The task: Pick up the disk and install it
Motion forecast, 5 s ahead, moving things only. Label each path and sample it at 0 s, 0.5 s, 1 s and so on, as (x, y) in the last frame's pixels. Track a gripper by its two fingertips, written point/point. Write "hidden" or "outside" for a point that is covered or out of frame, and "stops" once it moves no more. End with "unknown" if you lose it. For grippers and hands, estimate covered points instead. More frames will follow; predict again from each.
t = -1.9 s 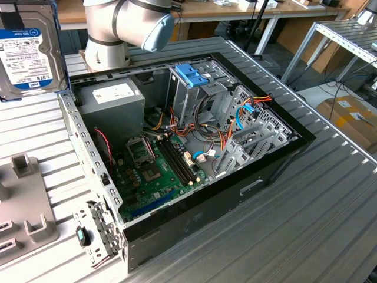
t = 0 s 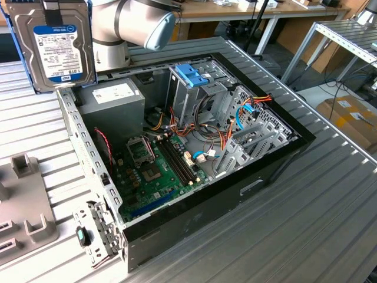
hard disk in blue caddy: (54, 46) (62, 45) (70, 44) (78, 43) (83, 43) (86, 42) (87, 42) (88, 42) (88, 42) (91, 42) (97, 41)
robot gripper: (54, 25)/(55, 21) (63, 25)/(63, 21) (71, 24)/(71, 20) (79, 23)/(79, 19) (86, 23)/(85, 19) (89, 22)/(88, 18) (90, 22)/(89, 18) (91, 22)/(90, 18) (91, 22)/(90, 18) (94, 22)/(92, 18) (100, 21)/(98, 18)

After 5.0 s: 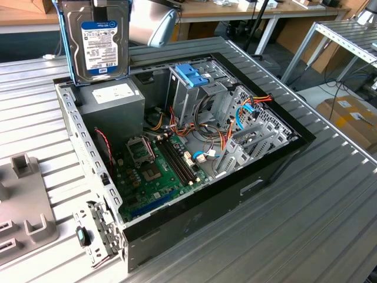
hard disk in blue caddy: (97, 41) (103, 41) (108, 40) (112, 40) (117, 39) (121, 38) (124, 38) (127, 37) (130, 37) (133, 37) (135, 37)
robot gripper: (100, 21)/(98, 18) (106, 21)/(104, 17) (112, 20)/(110, 17) (117, 20)/(114, 16) (122, 20)/(119, 16) (126, 19)/(123, 16) (130, 19)/(127, 15) (133, 19)/(130, 15) (136, 18)/(133, 15) (139, 18)/(136, 15) (141, 18)/(138, 15)

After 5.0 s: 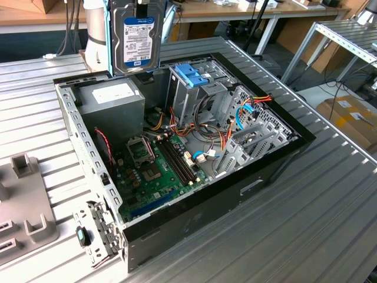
hard disk in blue caddy: (135, 37) (136, 37) (138, 36) (141, 36) (145, 36) (150, 35) (156, 34) (160, 34) (164, 33) (168, 33) (172, 32)
robot gripper: (141, 18)/(138, 15) (142, 18)/(139, 15) (144, 17)/(141, 15) (147, 17)/(144, 14) (151, 17)/(148, 14) (157, 16)/(153, 13) (164, 16)/(160, 13) (169, 15)/(165, 13) (173, 15)/(169, 12) (177, 15)/(173, 12) (181, 15)/(176, 12)

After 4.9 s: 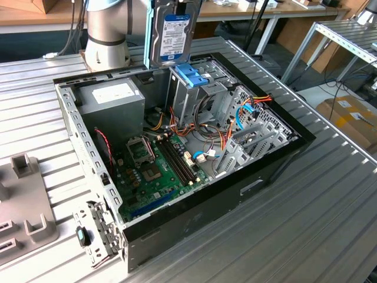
hard disk in blue caddy: (171, 32) (175, 32) (182, 32) (190, 32) (203, 31) (206, 31) (207, 32) (210, 34) (213, 36) (216, 38) (219, 41)
robot gripper: (180, 15)/(176, 12) (185, 14)/(180, 11) (192, 14)/(187, 11) (201, 14)/(196, 11) (214, 14)/(208, 11) (217, 14)/(211, 11) (218, 15)/(212, 12) (221, 17)/(215, 14) (225, 20)/(219, 16) (228, 22)/(222, 19) (231, 25)/(226, 21)

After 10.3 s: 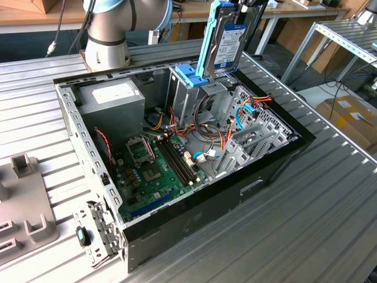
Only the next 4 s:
hard disk in blue caddy: (225, 40) (226, 38) (226, 38) (227, 38) (228, 39) (230, 40) (231, 42) (233, 43) (235, 45)
robot gripper: (239, 24)/(233, 21) (240, 22)/(234, 19) (240, 22)/(234, 18) (241, 23)/(235, 19) (242, 24)/(237, 20) (244, 25)/(238, 21) (246, 26)/(240, 23) (249, 28)/(242, 24) (251, 29)/(244, 26)

